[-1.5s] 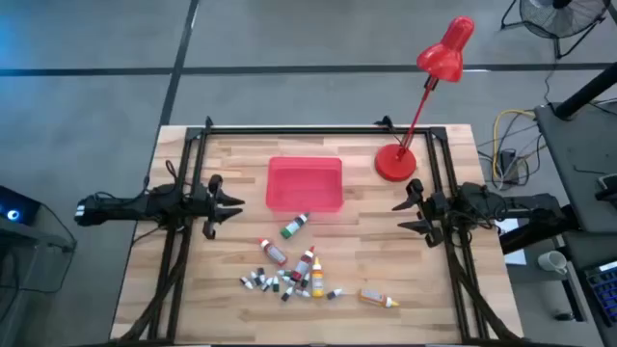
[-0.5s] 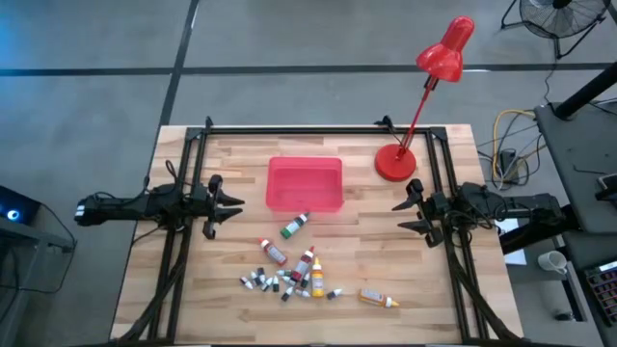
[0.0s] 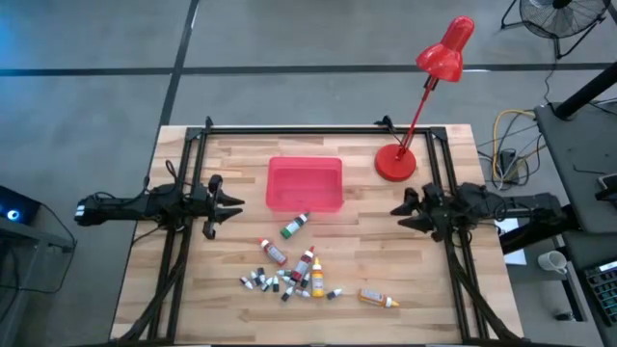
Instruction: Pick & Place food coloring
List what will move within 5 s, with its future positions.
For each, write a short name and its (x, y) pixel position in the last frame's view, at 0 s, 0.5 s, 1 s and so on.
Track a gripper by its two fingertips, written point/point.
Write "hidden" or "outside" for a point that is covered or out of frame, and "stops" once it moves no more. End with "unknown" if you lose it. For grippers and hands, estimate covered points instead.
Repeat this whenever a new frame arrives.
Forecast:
orange food coloring bottle: (378, 299) (378, 299) (378, 299) (378, 299) (378, 299) (378, 299) hidden (351, 249) (407, 252) (427, 272) (432, 281)
robot's right gripper: (397, 223)/(390, 214) (392, 197)/(388, 199) (380, 236)/(384, 231) (397, 305)/(397, 290) (388, 308)/(389, 293) (387, 305)/(387, 291) (382, 287)/(383, 280) (358, 263)/(363, 260) (411, 270)/(417, 266) (440, 286)/(447, 280) (432, 289)/(442, 281)

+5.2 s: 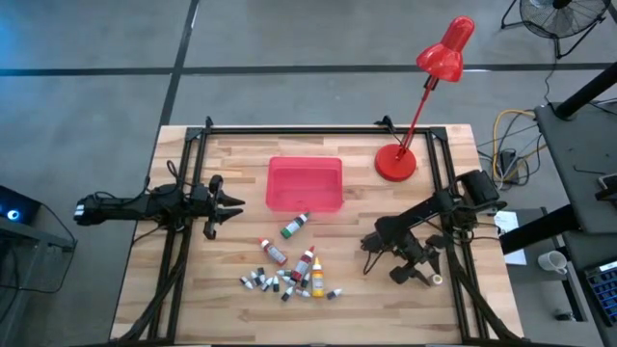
yellow food coloring bottle: (317, 279) (317, 279) (317, 279) (317, 279) (317, 279) (318, 279) (320, 272) (341, 250) (370, 221) (372, 201) (367, 203)
robot's right gripper: (429, 286)/(439, 277) (400, 260)/(404, 248) (350, 238)/(349, 225) (318, 252)/(327, 244) (319, 268)/(330, 264) (313, 270)/(324, 268) (316, 269)/(324, 267) (333, 219)/(340, 218) (375, 206)/(383, 206) (366, 192)/(373, 191) (359, 197)/(368, 193)

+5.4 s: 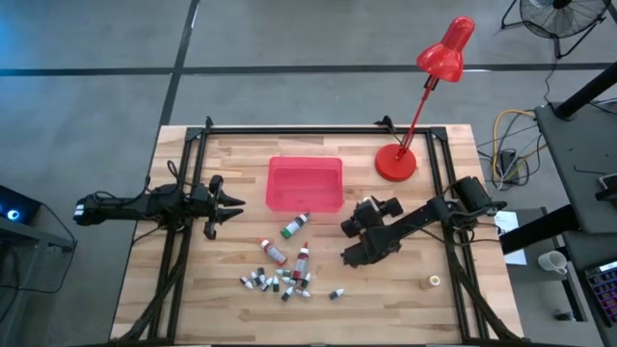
robot's left gripper: (246, 206)/(245, 211) (246, 206)/(245, 211) (246, 206)/(245, 211) (246, 206)/(245, 211) (240, 199)/(237, 201) (229, 164)/(227, 164) (237, 184)/(236, 185) (247, 237)/(246, 241) (255, 245)/(251, 254) (269, 242)/(263, 253) (267, 240)/(262, 250)
robot's right gripper: (359, 202)/(372, 196) (367, 210)/(382, 204) (364, 238)/(378, 228) (336, 259)/(332, 243) (338, 276)/(327, 260) (323, 241)/(326, 223) (334, 228)/(337, 212) (341, 220)/(343, 203) (345, 214)/(346, 198) (346, 210)/(346, 193) (345, 209)/(345, 192)

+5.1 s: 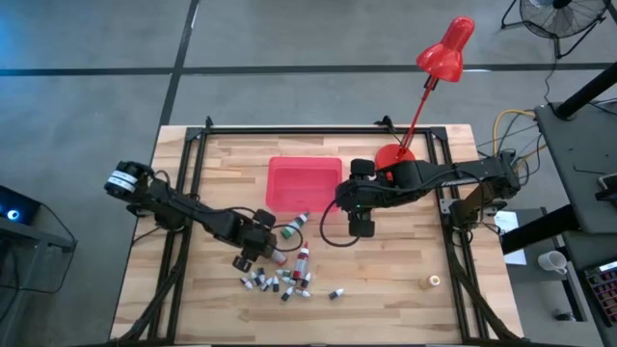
red food coloring bottle: (273, 252) (266, 248) (216, 249) (183, 268) (186, 269) (192, 266) stops
robot's left gripper: (268, 241)/(263, 250) (258, 241)/(257, 246) (197, 247)/(197, 252) (176, 270)/(178, 275) (179, 268)/(182, 274) (187, 262)/(190, 270) (216, 249)/(218, 256) (282, 223)/(286, 230) (291, 215)/(296, 221) (293, 225)/(297, 231) (284, 226)/(288, 232)
robot's right gripper: (345, 209)/(345, 192) (346, 210)/(347, 194) (340, 201)/(342, 185) (344, 194)/(347, 179) (344, 193)/(347, 178) (344, 193)/(347, 178) (347, 193)/(350, 178) (353, 194)/(357, 179) (363, 195)/(368, 181) (360, 195)/(365, 181) (357, 194)/(363, 180)

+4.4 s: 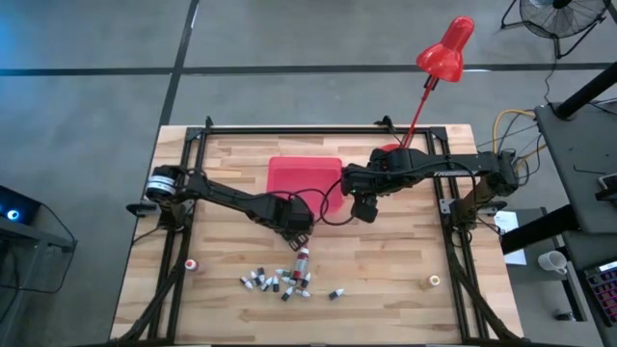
robot's left gripper: (289, 222)/(293, 228) (286, 226)/(290, 232) (276, 232)/(280, 238) (256, 235)/(260, 241) (254, 233)/(258, 240) (261, 234)/(264, 241) (263, 231)/(267, 242) (272, 228)/(277, 240) (269, 227)/(274, 237) (270, 227)/(274, 232) (258, 221)/(264, 225)
robot's right gripper: (361, 195)/(366, 181) (358, 195)/(363, 181) (356, 194)/(362, 180) (354, 194)/(360, 180) (352, 194)/(357, 180) (349, 194)/(354, 180) stops

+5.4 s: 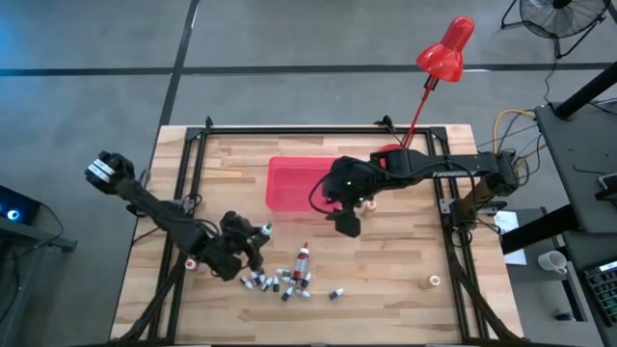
green food coloring bottle: (261, 234) (271, 229) (283, 220) (287, 218) (287, 218) (288, 217) (288, 215) (305, 184) hidden hidden hidden
robot's left gripper: (266, 231)/(270, 237) (275, 224)/(278, 232) (289, 211)/(292, 219) (295, 210)/(298, 218) (296, 211)/(298, 219) (295, 210)/(298, 218) (293, 208)/(298, 218) (281, 217)/(287, 228) (280, 225)/(286, 235) (274, 226)/(280, 236) (273, 227)/(280, 236)
robot's right gripper: (326, 219)/(327, 204) (304, 223)/(299, 207) (298, 225)/(293, 209) (297, 223)/(293, 207) (297, 220)/(294, 204) (297, 217)/(295, 209) (296, 213)/(295, 206) (307, 189)/(309, 182) (327, 172)/(330, 166) (334, 171)/(336, 165) (337, 175)/(341, 166)

